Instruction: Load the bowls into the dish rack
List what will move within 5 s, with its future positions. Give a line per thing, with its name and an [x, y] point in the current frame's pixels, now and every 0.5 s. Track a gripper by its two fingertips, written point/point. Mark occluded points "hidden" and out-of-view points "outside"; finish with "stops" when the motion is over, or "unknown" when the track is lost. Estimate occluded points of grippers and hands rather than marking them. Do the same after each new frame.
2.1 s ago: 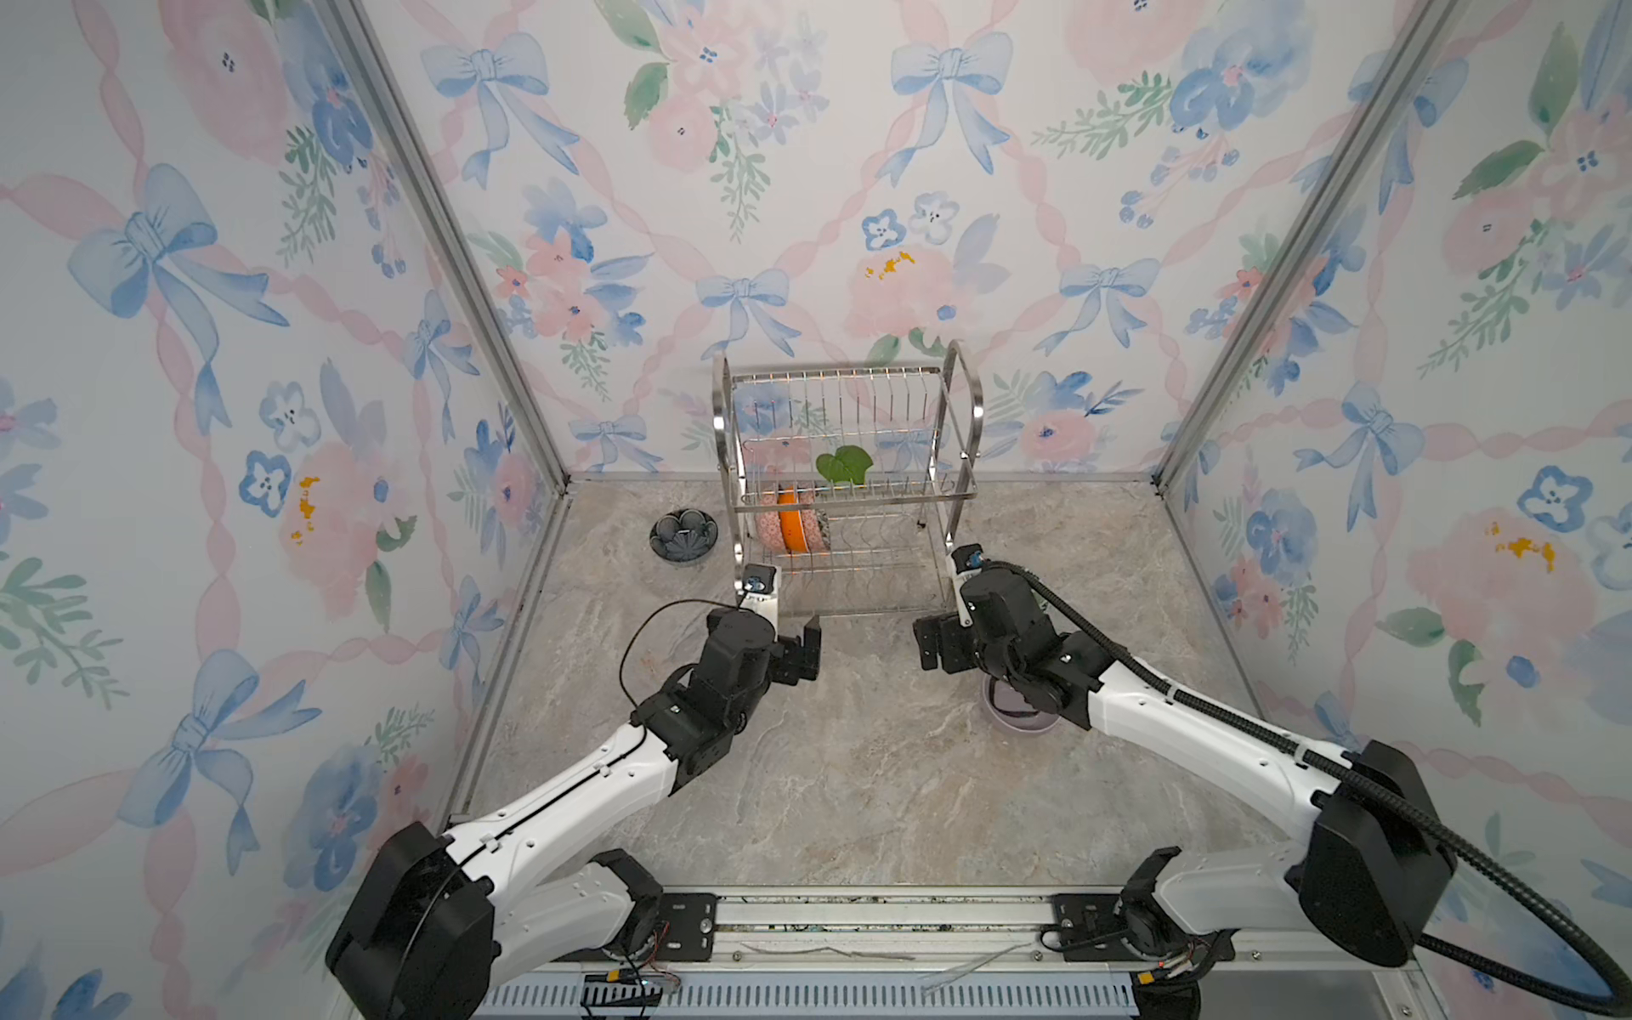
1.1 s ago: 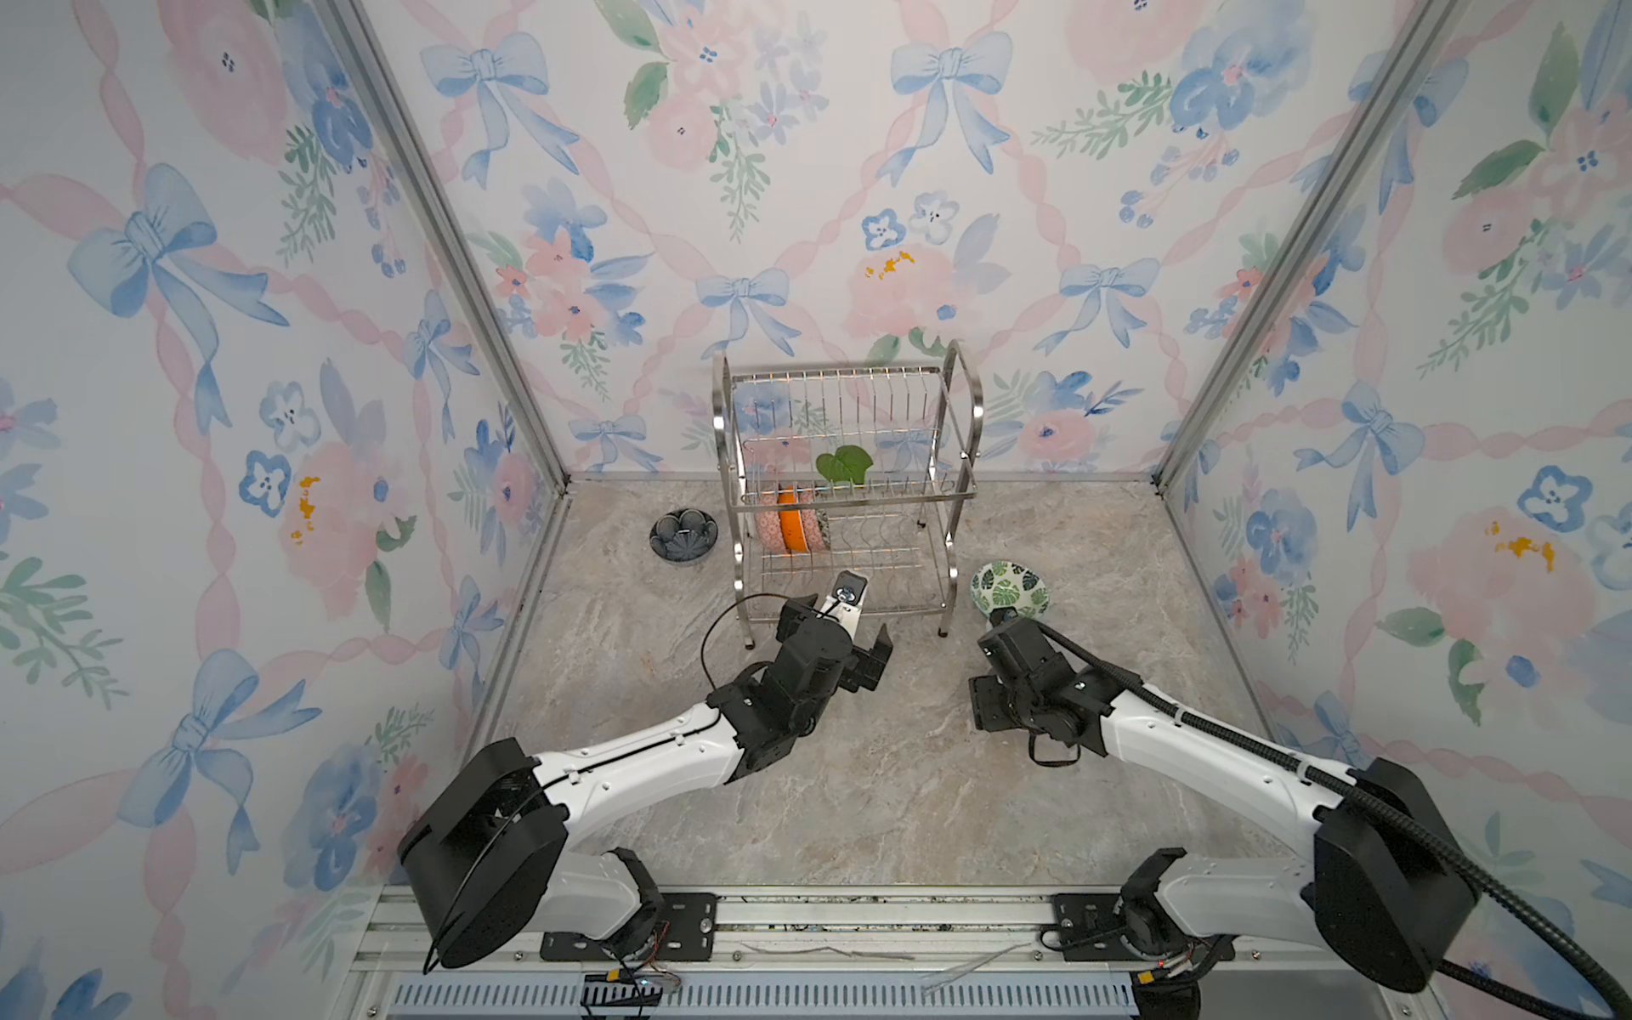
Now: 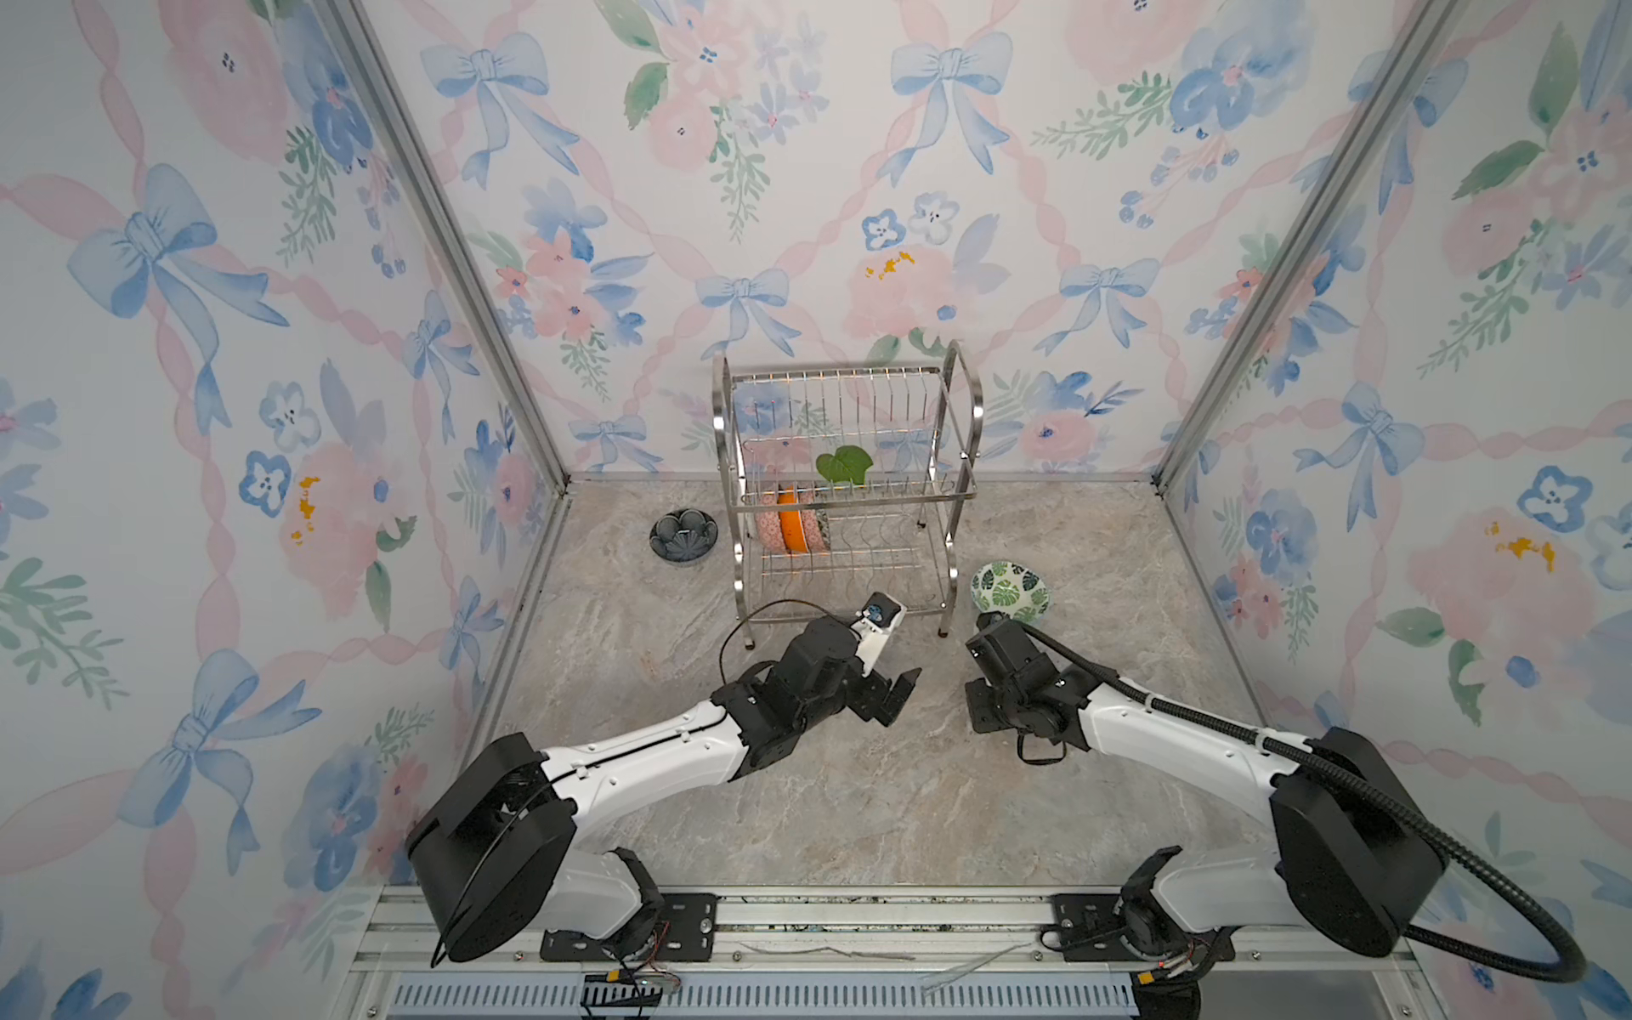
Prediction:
lavender bowl: hidden hidden hidden hidden [1004, 656] [910, 607] [856, 583] [830, 570] [803, 556] [790, 559] [783, 561]
robot's left gripper: [866, 629]/[919, 673] [865, 648]/[915, 695] [845, 601]/[902, 647] [801, 606]/[861, 642] [760, 598]/[822, 613] [714, 592]/[773, 585] [723, 597]/[765, 586] [735, 588]/[761, 581] stops
robot's right gripper: [980, 700]/[993, 698] [982, 696]/[987, 695] [975, 689]/[979, 688] [970, 687]/[975, 686] [960, 657]/[964, 657] [863, 615]/[867, 614] [827, 583]/[830, 583] [805, 584]/[807, 584] [788, 552]/[790, 552] [776, 555]/[777, 555] [771, 552]/[772, 553]

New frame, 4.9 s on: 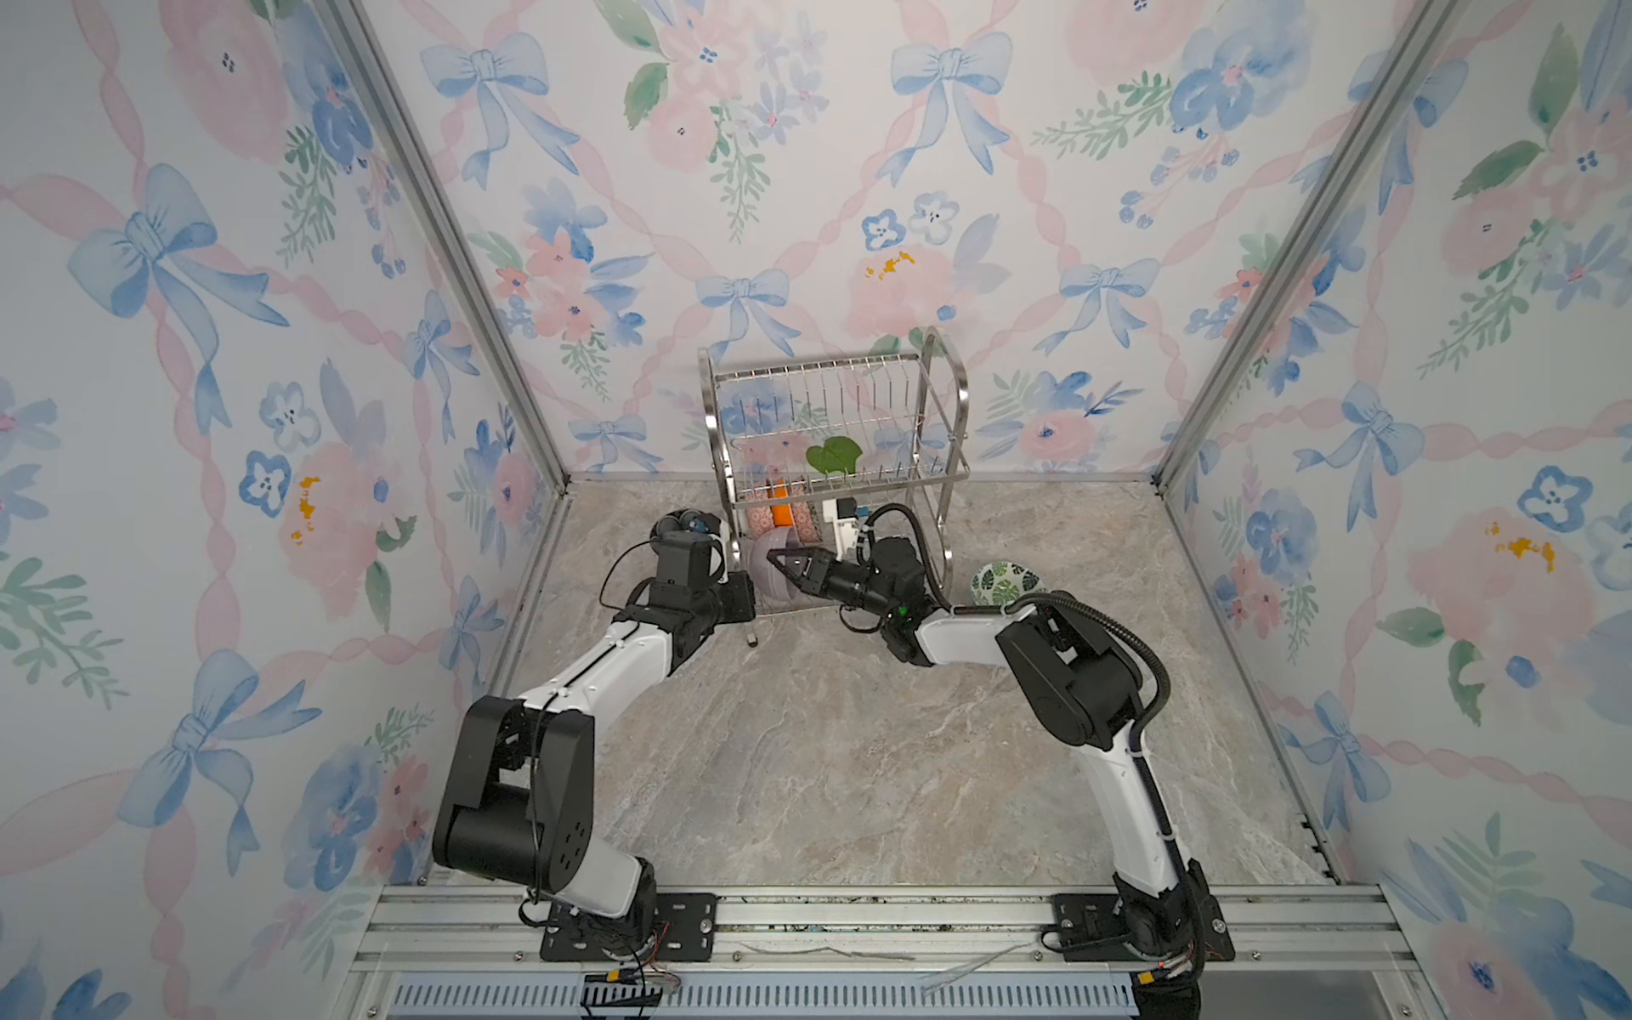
robot's right gripper: [770, 552]/[772, 553] [779, 552]/[780, 553] [779, 558]/[780, 559] [786, 563]/[787, 563] [795, 564]/[796, 564] [796, 570]/[797, 570] [794, 573]/[796, 573] [788, 581]/[792, 580] stops

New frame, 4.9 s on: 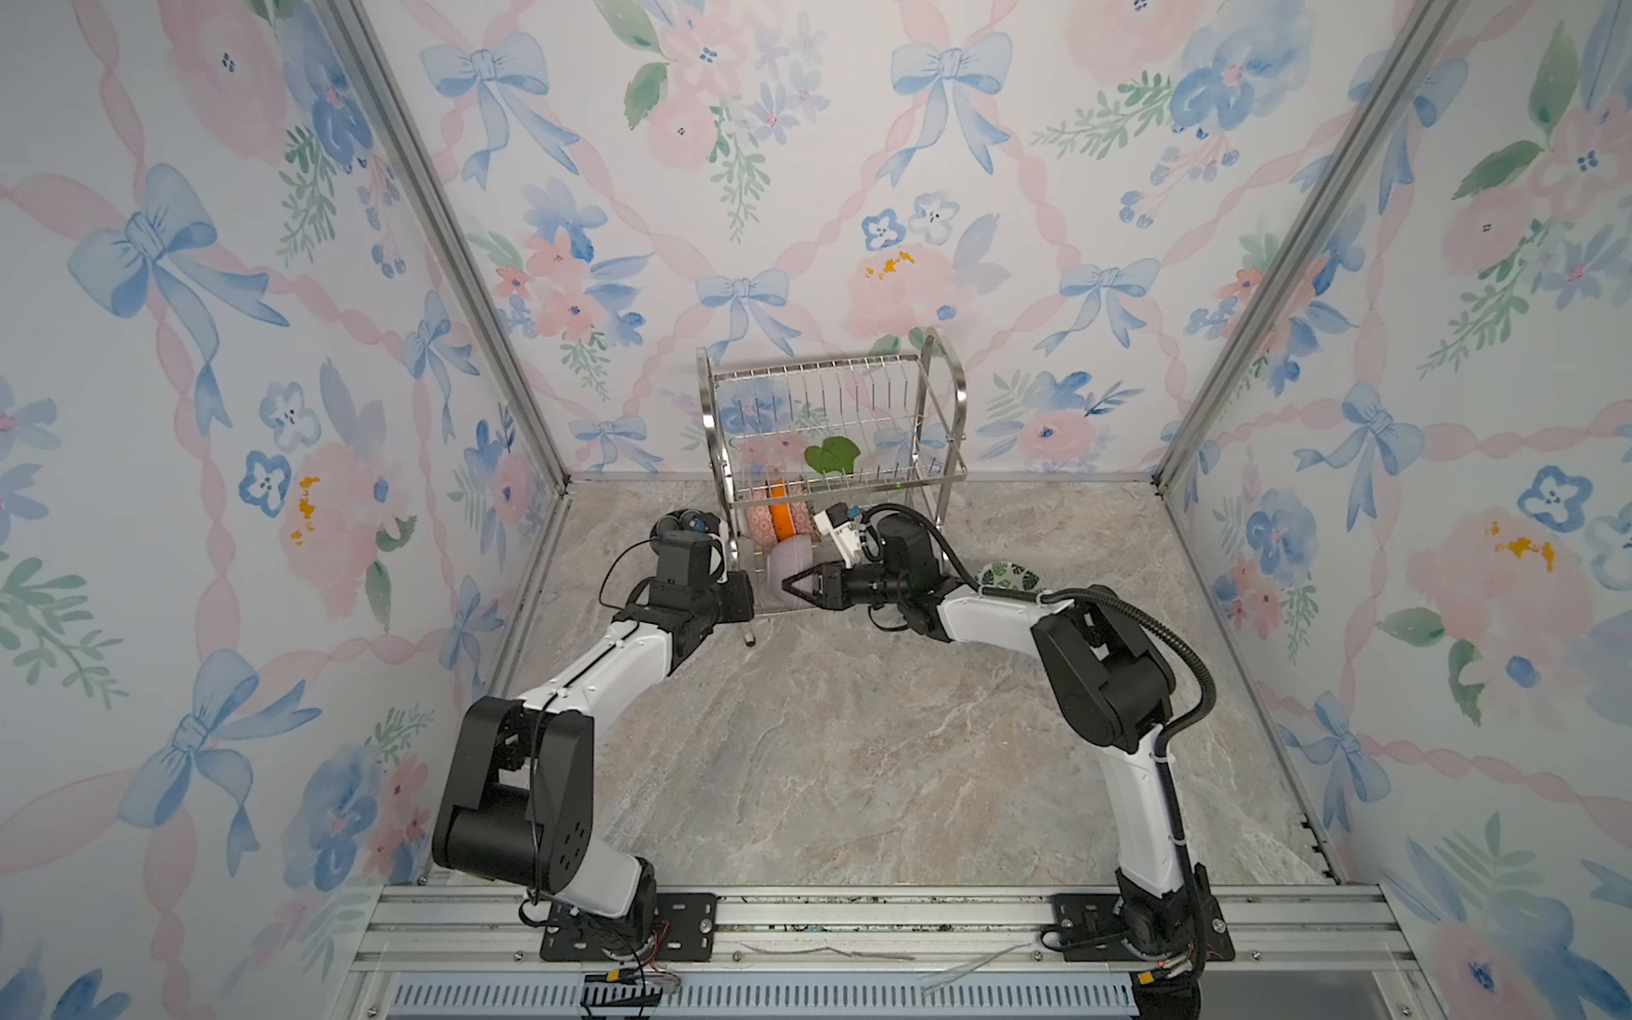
robot's right gripper: [781, 586]/[787, 585] [788, 590]/[795, 586] [792, 591]/[799, 587] [796, 586]/[805, 581] [798, 585]/[809, 580] [804, 578]/[815, 572] [813, 575]/[828, 568] [814, 556]/[825, 555] [805, 551]/[809, 551] [799, 551]/[801, 551] [801, 566]/[810, 564]

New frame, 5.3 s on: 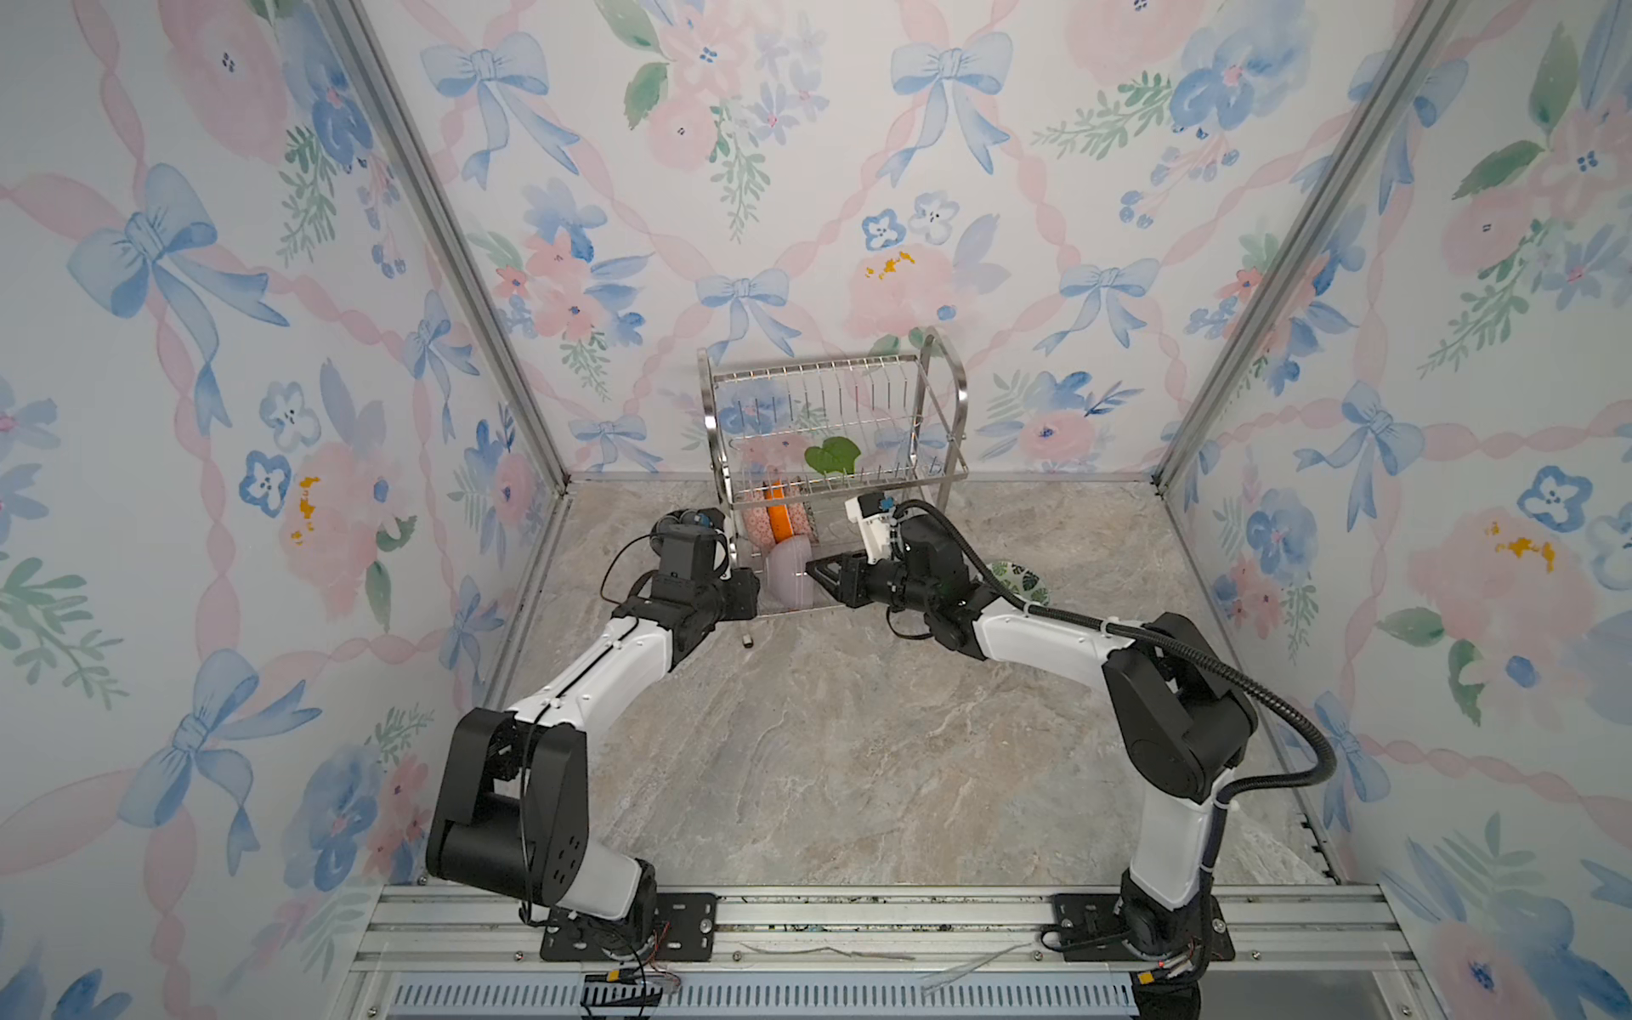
green leaf-patterned bowl: [1007, 592] [1007, 592] hidden [1007, 592] [1007, 592] hidden hidden hidden [1024, 610] [991, 621] [872, 603]
robot's left gripper: [737, 586]/[760, 584] [725, 577]/[784, 577] [725, 579]/[786, 582] [835, 608]/[892, 632] [858, 619]/[914, 644] [851, 611]/[909, 635] [833, 606]/[893, 627] [819, 599]/[879, 615] [792, 587]/[854, 598] [728, 591]/[790, 583] [704, 611]/[759, 595]
robot's right gripper: [806, 567]/[817, 565] [825, 573]/[847, 568] [870, 580]/[919, 566] [982, 604]/[1047, 603] [979, 623]/[1028, 618] [973, 602]/[1014, 595] [974, 603]/[1003, 598] [985, 608]/[993, 606] [994, 603]/[998, 603] [967, 610]/[970, 610] [857, 600]/[858, 599]

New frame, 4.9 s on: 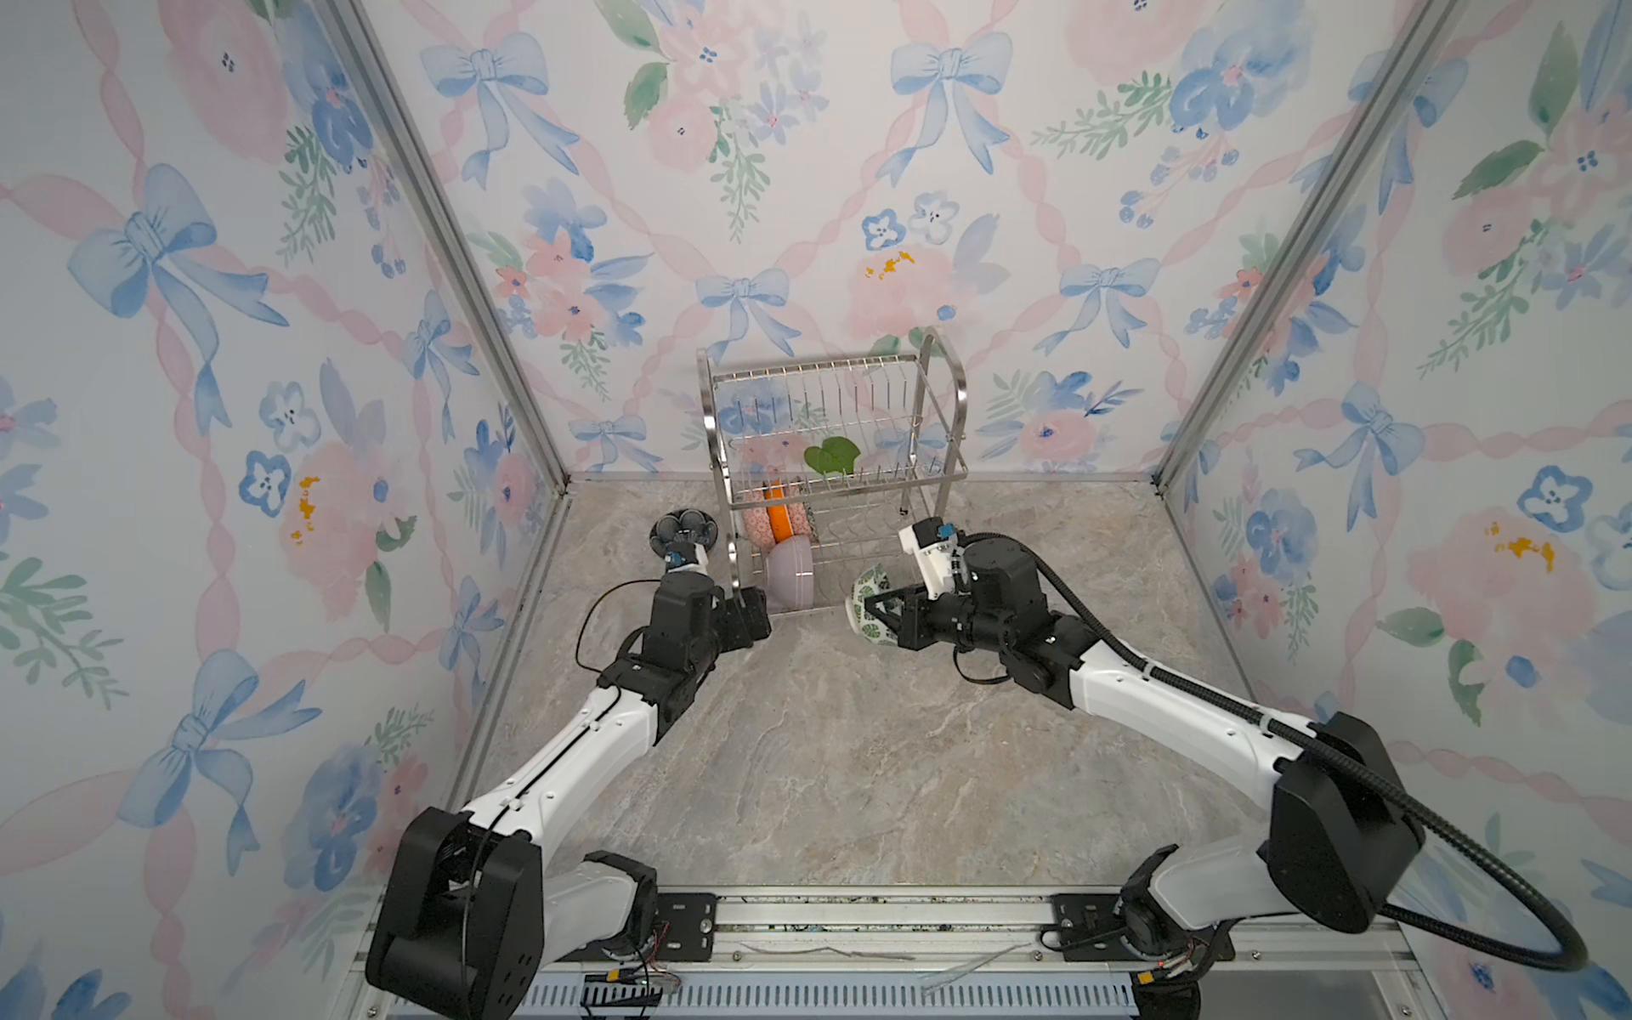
green leaf-patterned bowl: [875, 607] [862, 587] [850, 571] [839, 566] [830, 560] [828, 558] stops
robot's left gripper: [706, 611]/[763, 595] [711, 618]/[758, 604] [726, 601]/[750, 594] [732, 594]/[741, 592] stops
robot's right gripper: [869, 602]/[871, 602] [845, 576]/[847, 576] [845, 559]/[846, 559] [836, 551]/[838, 551] [829, 546]/[831, 546] [827, 545]/[827, 546] stops

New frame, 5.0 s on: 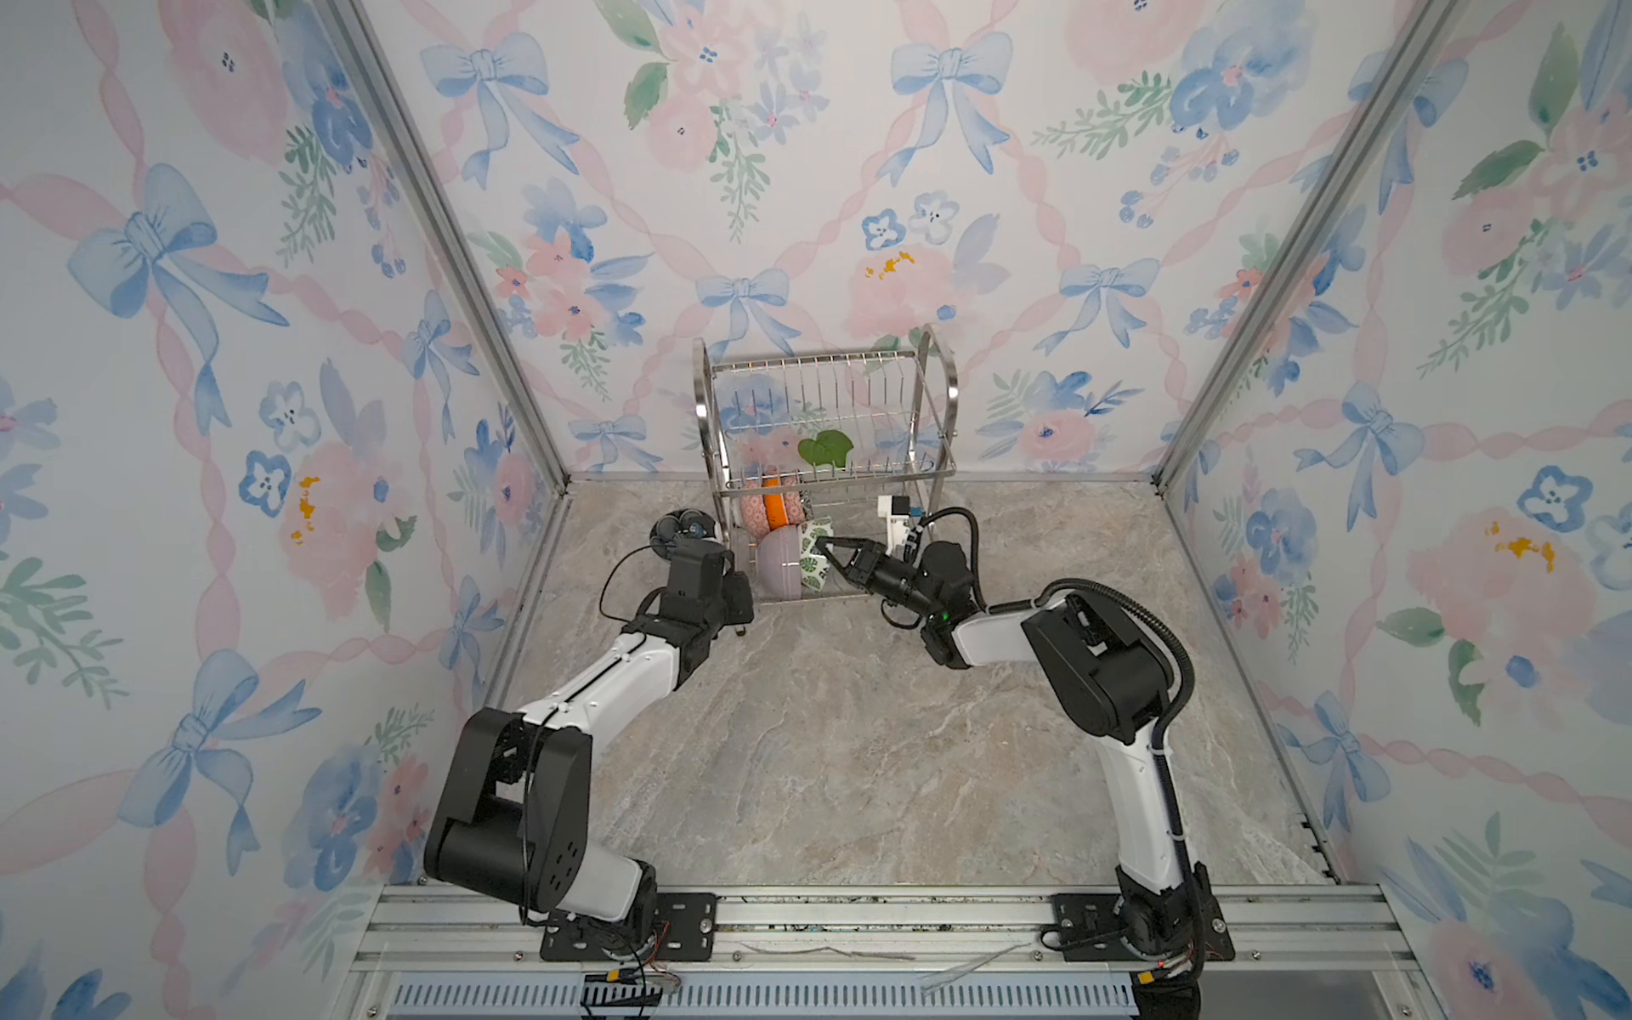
robot's left gripper: [729, 585]/[736, 584] [729, 585]/[736, 584] [730, 585]/[736, 584] [730, 585]/[736, 584] [731, 586]/[739, 585] [720, 591]/[747, 588] [700, 583]/[758, 577] [633, 591]/[693, 564] [645, 558]/[685, 525] [655, 562]/[679, 538] [658, 565]/[671, 552]
robot's right gripper: [815, 544]/[816, 544] [812, 553]/[813, 553] [810, 553]/[811, 553] [807, 560]/[808, 560] [814, 571]/[820, 571] [821, 576]/[830, 575] [838, 585]/[853, 583] [847, 612]/[885, 598] [868, 626]/[913, 602] [874, 627]/[920, 603] [882, 624]/[929, 603]

